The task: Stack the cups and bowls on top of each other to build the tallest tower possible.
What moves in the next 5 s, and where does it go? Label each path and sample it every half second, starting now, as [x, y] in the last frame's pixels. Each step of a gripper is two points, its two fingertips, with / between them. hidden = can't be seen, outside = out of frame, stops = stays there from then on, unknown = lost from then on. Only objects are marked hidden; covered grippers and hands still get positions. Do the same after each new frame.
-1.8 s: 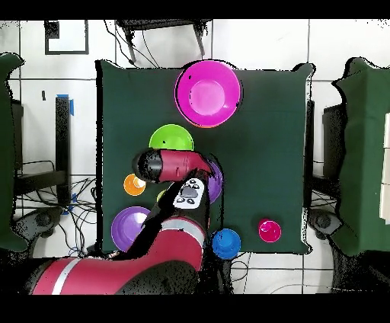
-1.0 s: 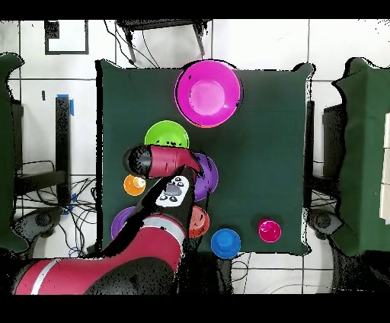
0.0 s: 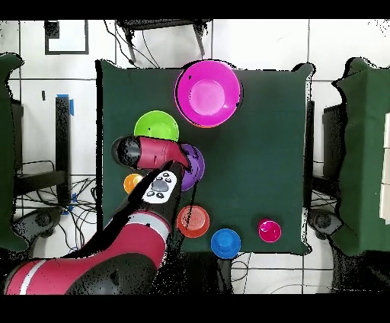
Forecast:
green bowl: [157, 132] [152, 130] [148, 126] [143, 122] [139, 117] [138, 115] stops
purple bowl: [181, 167] [175, 165] [167, 161] [159, 157] [154, 154] [153, 153] [153, 154] stops
gripper: [158, 147]/[166, 153] [154, 145]/[163, 152] [149, 140]/[157, 147] [141, 135]/[149, 142] [139, 131]/[147, 139] [137, 128]/[145, 136] [135, 128]/[143, 136] [136, 124]/[144, 133] [151, 116]/[159, 127] [185, 136]/[192, 149] [201, 167]/[206, 180]

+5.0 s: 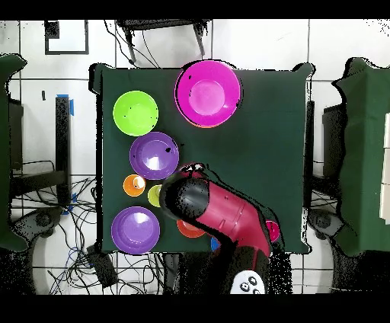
red cup: [193, 221] hidden [193, 221] [193, 221] [193, 221] [196, 223] [196, 223] [198, 223] [204, 220] [215, 211] [235, 194]
gripper: [201, 170]/[207, 182] [202, 193]/[207, 205] [204, 204]/[210, 214] [200, 209]/[206, 219] [195, 217]/[202, 225] [193, 219]/[200, 227] [194, 218]/[201, 226] [195, 218]/[203, 225] [201, 216]/[209, 223] [215, 207]/[223, 213] [232, 188]/[240, 195]

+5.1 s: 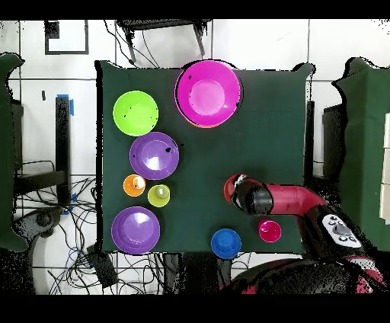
red cup: [240, 190] [253, 164] [255, 159] stops
blue cup: [226, 243] [226, 243] [226, 243] [226, 243] [226, 243] [226, 243] [225, 243] [220, 244] [216, 243] [223, 235] [224, 235]
gripper: [239, 179]/[247, 186] [255, 153]/[264, 160] [258, 147]/[267, 153] [252, 157]/[261, 164] [239, 177]/[249, 184] [223, 210]/[233, 217] [215, 230]/[224, 237] [203, 237]/[212, 244] [196, 247]/[205, 254] [195, 252]/[203, 258] [200, 247]/[209, 254]

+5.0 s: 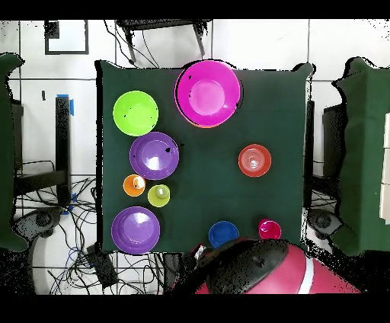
blue cup: [224, 235] [225, 234] [226, 234] [226, 234] [226, 234] [226, 234] [226, 234] [225, 232] [227, 224] [230, 220] [241, 208]
gripper: [200, 247]/[209, 253] [208, 236]/[217, 243] [208, 229]/[217, 237] [209, 225]/[218, 232] [206, 225]/[215, 232] [202, 224]/[211, 231] [204, 219]/[213, 226] [210, 215]/[216, 220] [212, 216]/[212, 216] [216, 212]/[216, 212] [232, 196]/[232, 196]

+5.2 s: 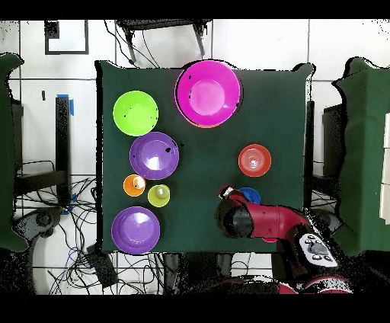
blue cup: [247, 202] [249, 194] [246, 191] [243, 189] stops
gripper: [236, 191]/[236, 191] [238, 184]/[238, 184] [233, 180]/[242, 186] [229, 178]/[238, 185] [215, 171]/[225, 179] [187, 167]/[197, 173] [171, 163]/[181, 169] [162, 166]/[172, 172] [161, 172]/[169, 176] [167, 169]/[168, 170] [169, 167]/[169, 167]

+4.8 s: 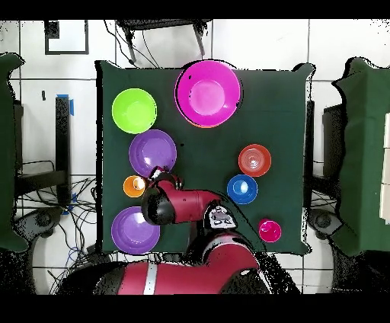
purple bowl: [152, 153] [148, 159] [146, 152] [146, 138] [152, 106] [159, 82] [170, 77] [192, 76] [205, 81] [203, 89] [198, 93]
small orange cup: [134, 186] [134, 194] [137, 195] [139, 186] [138, 191] stops
gripper: [168, 168]/[169, 168] [168, 168]/[168, 168] [166, 165]/[166, 165] [169, 150]/[169, 150] [176, 118]/[176, 118] [183, 96]/[183, 96] [192, 92]/[192, 92] [218, 92]/[218, 92] [229, 97]/[229, 97] [225, 103]/[225, 103] [219, 107]/[219, 107]

